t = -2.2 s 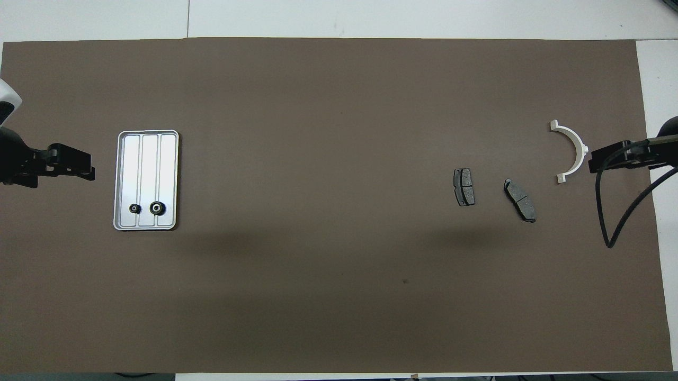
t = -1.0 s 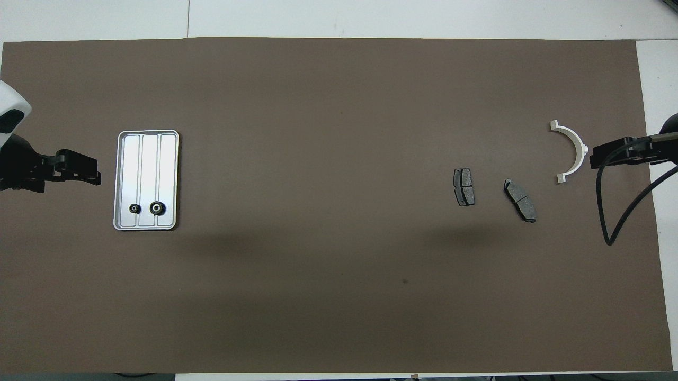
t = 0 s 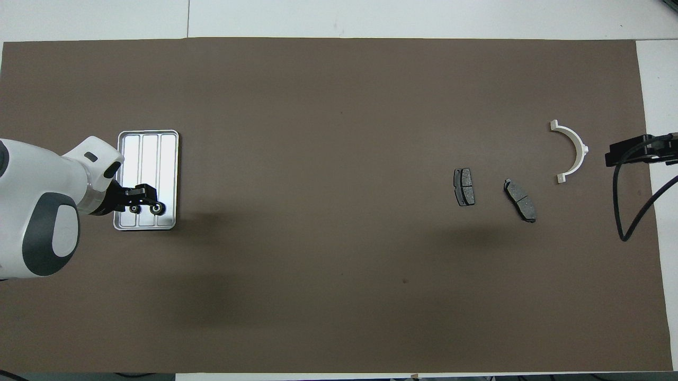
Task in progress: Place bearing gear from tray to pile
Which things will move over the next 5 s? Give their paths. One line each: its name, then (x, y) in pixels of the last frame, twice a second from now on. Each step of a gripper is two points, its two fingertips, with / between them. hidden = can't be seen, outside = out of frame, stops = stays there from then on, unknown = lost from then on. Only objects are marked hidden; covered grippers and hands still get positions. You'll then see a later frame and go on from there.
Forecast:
robot's left gripper: (149, 199)/(120, 205) (160, 201)/(136, 206) (163, 201)/(139, 206) (165, 202)/(142, 208) (161, 204)/(148, 207) (161, 195)/(147, 198) (224, 175)/(210, 180) (312, 168)/(298, 175) (356, 182)/(344, 189) (366, 190)/(354, 197) (362, 190)/(351, 198)

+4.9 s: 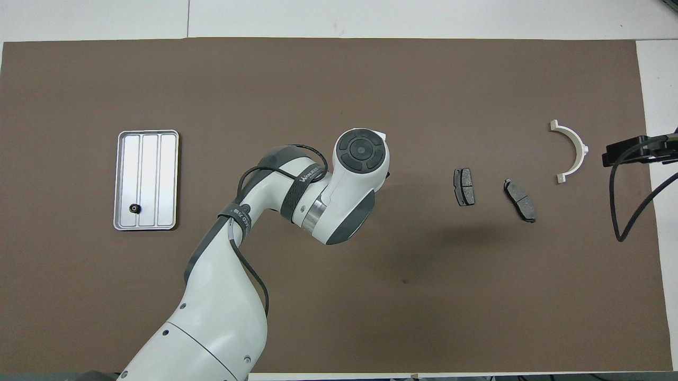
robot's left gripper: (363, 190)/(352, 197) (362, 191)/(351, 198) (364, 186)/(345, 200) (343, 162)/(315, 187) (319, 160)/(292, 186) (272, 147)/(241, 172) (222, 179)/(183, 192) (161, 190)/(126, 193) (140, 197)/(113, 198) (135, 202)/(112, 203) (138, 205)/(118, 208)
robot's right gripper: (663, 157)/(607, 160) (659, 156)/(604, 158) (655, 154)/(601, 157) (620, 139)/(567, 141) (501, 122)/(455, 123) (435, 137)/(392, 136) (397, 164)/(355, 165) (378, 191)/(340, 193) (372, 194)/(335, 196) (374, 192)/(338, 192) (377, 191)/(341, 192)

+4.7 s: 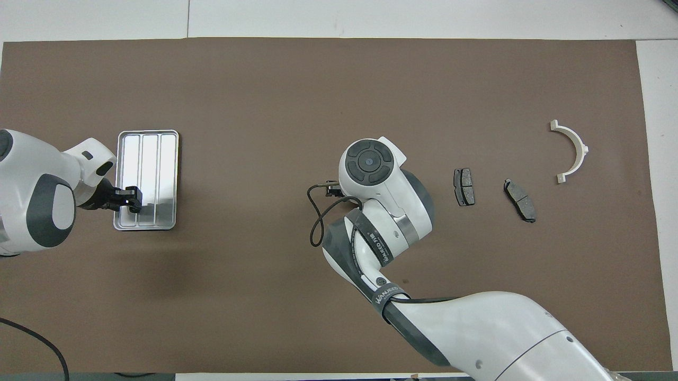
smaller black bearing gear: (135, 208) (135, 208) (135, 208) (133, 204) (131, 199) hidden hidden hidden hidden hidden (344, 181)
robot's left gripper: (136, 203)/(116, 205) (140, 207)/(120, 209) (138, 208)/(122, 210) (135, 207)/(126, 208) (173, 184)/(164, 187) (252, 173)/(243, 178) (334, 171)/(326, 176) (348, 177)/(341, 182) (348, 177)/(341, 182) (350, 179)/(341, 185) (353, 169)/(323, 190)
robot's right gripper: (377, 191)/(341, 192) (375, 192)/(342, 193) (363, 193)/(350, 194) (396, 156)/(381, 157) (508, 103)/(492, 106) (553, 116)/(539, 120) (535, 131)/(522, 135) (530, 138)/(517, 142) (527, 139)/(514, 143) (533, 135)/(508, 144) (529, 120)/(498, 128)

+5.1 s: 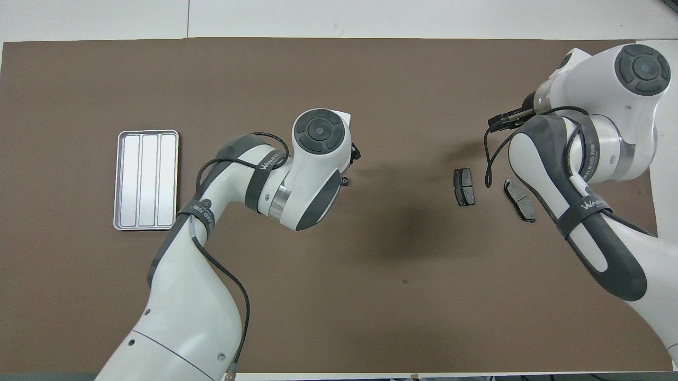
robot's left gripper: (342, 162)/(311, 184) (243, 133)/(206, 160) (138, 145)/(90, 170) (74, 181)/(20, 201) (76, 179)/(24, 198) (84, 175)/(29, 186) (90, 176)/(37, 187) stops
robot's right gripper: (526, 118)/(494, 126) (463, 136)/(431, 140) (388, 171)/(354, 172) (364, 177)/(333, 178) (362, 177)/(333, 178) (358, 179)/(330, 181) (349, 180)/(339, 180) (413, 139)/(404, 140) (501, 114)/(492, 116) (492, 136)/(483, 138) (489, 144)/(480, 146)

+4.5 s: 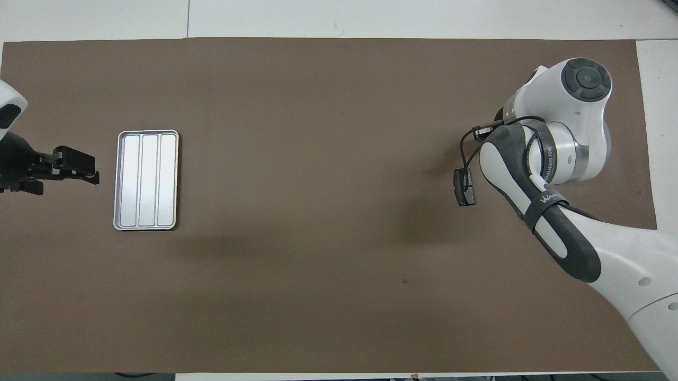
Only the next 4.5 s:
robot's right gripper: (493, 135)/(483, 137) (489, 143)/(480, 145) (492, 145)/(478, 148) (505, 136)/(473, 142) (542, 133)/(503, 138) (603, 130)/(548, 135) (625, 130)/(566, 135) (635, 141)/(575, 145) (663, 162)/(604, 159) (661, 162)/(602, 160)

